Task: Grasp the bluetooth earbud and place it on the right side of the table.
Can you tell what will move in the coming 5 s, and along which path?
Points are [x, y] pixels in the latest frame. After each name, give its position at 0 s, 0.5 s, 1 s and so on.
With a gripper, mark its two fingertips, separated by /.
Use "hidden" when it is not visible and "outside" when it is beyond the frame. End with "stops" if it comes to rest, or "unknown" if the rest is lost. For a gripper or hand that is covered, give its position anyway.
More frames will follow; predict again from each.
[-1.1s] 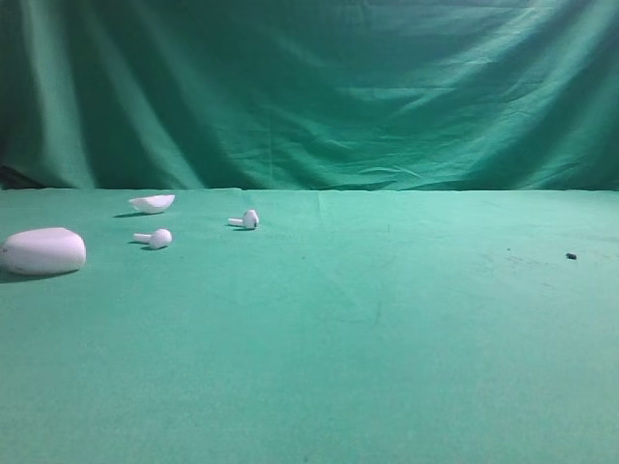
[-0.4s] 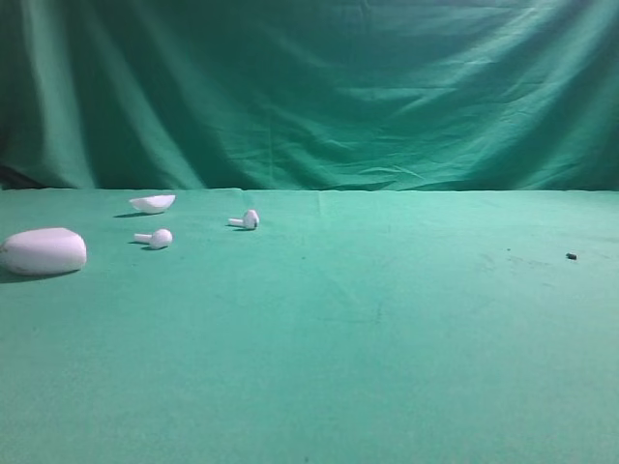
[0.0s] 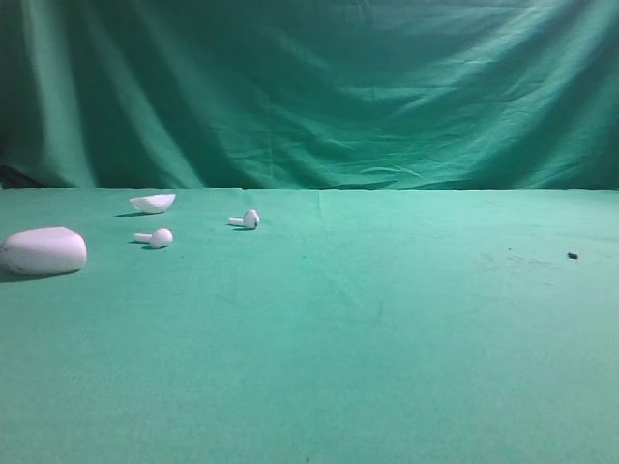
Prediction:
white bluetooth earbud: [246, 219] [246, 219] [246, 219] [246, 219] [246, 219] [246, 219] [245, 220] [247, 193] [324, 101] [468, 9] hidden
black robot gripper: outside outside outside [386, 70]/[403, 74] [222, 151]/[287, 150] [211, 210]/[279, 203] [217, 229]/[265, 224] [236, 198]/[253, 197] [315, 103]/[331, 103] [464, 7]/[477, 8] outside

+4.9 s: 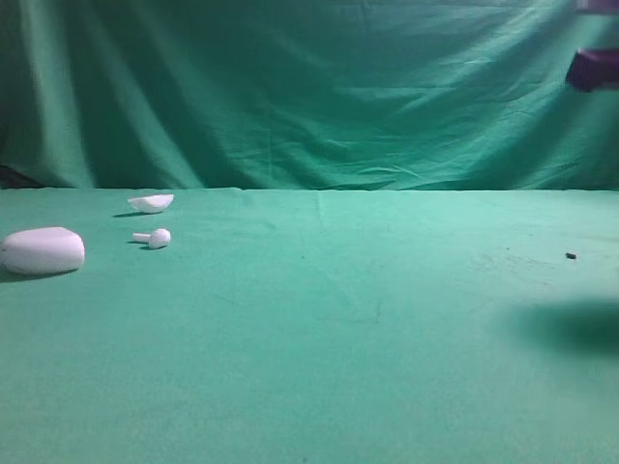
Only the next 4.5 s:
black robot gripper: outside [607, 247]/[617, 247] [583, 151]/[596, 147] [570, 98]/[584, 91] outside outside outside outside outside outside

